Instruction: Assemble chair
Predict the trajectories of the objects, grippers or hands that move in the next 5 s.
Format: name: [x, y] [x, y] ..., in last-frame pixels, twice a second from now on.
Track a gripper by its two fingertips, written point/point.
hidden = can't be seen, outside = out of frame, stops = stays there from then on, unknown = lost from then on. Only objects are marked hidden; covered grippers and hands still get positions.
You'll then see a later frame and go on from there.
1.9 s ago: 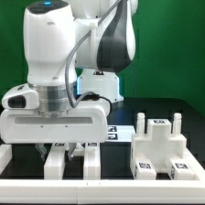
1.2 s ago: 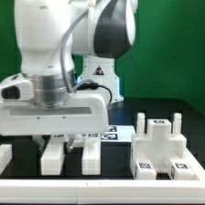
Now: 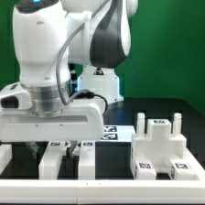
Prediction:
gripper: [45, 157]/[63, 156] [37, 150]/[71, 148] [36, 151]/[70, 148] [30, 155]/[65, 154] [33, 154]/[67, 154] [25, 139]/[60, 138] [19, 140]/[55, 140] [28, 137]/[62, 139] [17, 133]/[50, 140] [29, 140]/[61, 143] [29, 143]/[61, 145]

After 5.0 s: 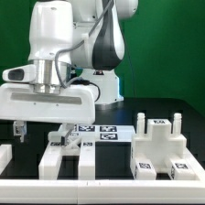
white chair backrest: [70, 154] [70, 154] [69, 155] [70, 148] [75, 133] [80, 117] [82, 107] [81, 102] [81, 103] [79, 105] [69, 104]
gripper: [29, 143]/[61, 145] [35, 147]/[66, 148] [39, 148]/[65, 149] [45, 148]/[58, 148] [50, 143]/[63, 143] [54, 108]/[68, 107] [54, 103]/[68, 101] [54, 97]/[68, 95] [55, 111]/[70, 109] [54, 111]/[68, 109] [43, 113]/[58, 110]

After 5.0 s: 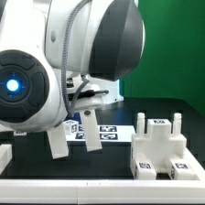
white chair backrest: [69, 104] [72, 103] [76, 109] [79, 109] stops
gripper: [43, 113]/[58, 110] [48, 109]/[63, 108] [51, 118]/[65, 117] [53, 118]/[67, 116] [45, 120]/[77, 116] [44, 118]/[77, 113] [41, 101]/[77, 95] [37, 103]/[75, 98] [38, 106]/[75, 102] [39, 116]/[75, 113] [43, 118]/[78, 116]

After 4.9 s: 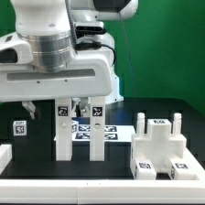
gripper: [41, 118]/[76, 115] [45, 118]/[79, 117] [44, 101]/[80, 99] [43, 91]/[79, 88] [36, 74]/[71, 66] [37, 72]/[72, 62] [35, 62]/[64, 51] [43, 60]/[69, 48] [50, 70]/[69, 57] [52, 81]/[70, 67] [60, 75]/[63, 73]

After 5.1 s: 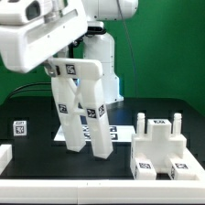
white chair backrest: [81, 107] [69, 108] [57, 109] [54, 108] [51, 107] [49, 106] [51, 107] [53, 98] [55, 102] [54, 110] [46, 118]
gripper: [57, 74]/[60, 71] [48, 73]/[53, 71] [39, 69]/[45, 67] [43, 66]/[48, 64] [49, 65]/[53, 65] [55, 67]/[57, 68] [61, 69]/[61, 71] [69, 62]/[69, 65] [76, 66]/[76, 68] [76, 70]/[76, 71] [69, 76]/[69, 75]

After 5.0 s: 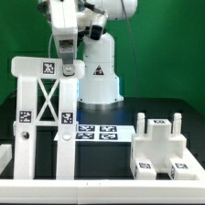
white chair backrest: [46, 118] [47, 106] [51, 106] [58, 113] [59, 125] [59, 139] [58, 152] [58, 156] stops
gripper: [69, 76]/[69, 75] [70, 59]/[70, 57] [75, 65]/[75, 62] [79, 72]/[79, 70] [77, 83]/[77, 81] [76, 87]/[77, 81] [76, 76]/[74, 66] [76, 87]/[75, 79] [66, 102]/[74, 99] [64, 102]/[75, 98] [61, 115]/[81, 112]

